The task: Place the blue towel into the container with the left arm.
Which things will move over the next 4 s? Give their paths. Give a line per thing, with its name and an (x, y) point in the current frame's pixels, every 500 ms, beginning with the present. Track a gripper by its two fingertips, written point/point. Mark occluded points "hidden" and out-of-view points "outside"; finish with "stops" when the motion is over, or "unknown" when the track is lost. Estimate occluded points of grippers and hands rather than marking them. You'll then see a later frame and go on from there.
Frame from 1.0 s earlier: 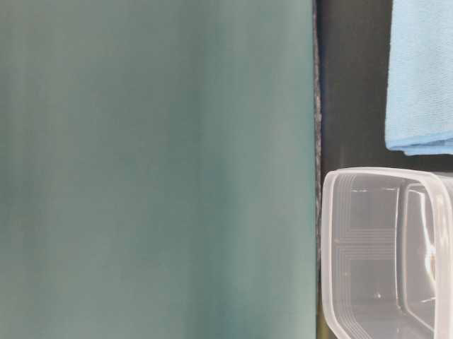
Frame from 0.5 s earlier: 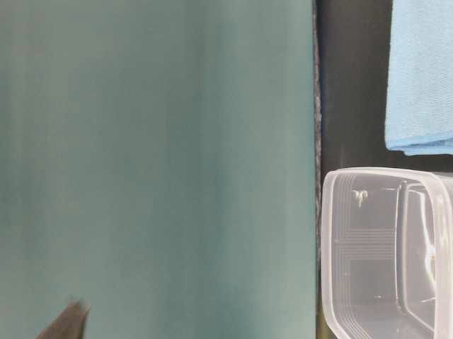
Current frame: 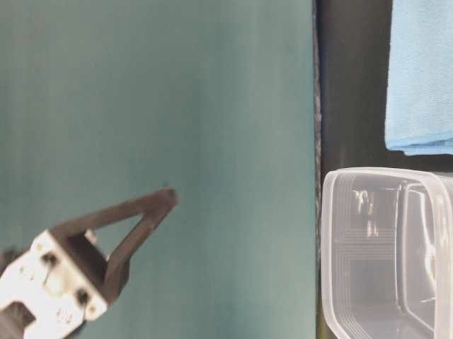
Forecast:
blue folded towel: (423, 75) (423, 75) (423, 75) (419, 70) (410, 59) (385, 105) (350, 193) (320, 263) (319, 254)
robot gripper: (175, 198)/(169, 189) (270, 102)/(266, 91) (397, 53)/(395, 39) (438, 52)/(438, 41) (399, 38)/(398, 31) (361, 98)/(359, 93) (324, 210)/(322, 205) (294, 299)/(291, 294) (292, 284)/(290, 278)

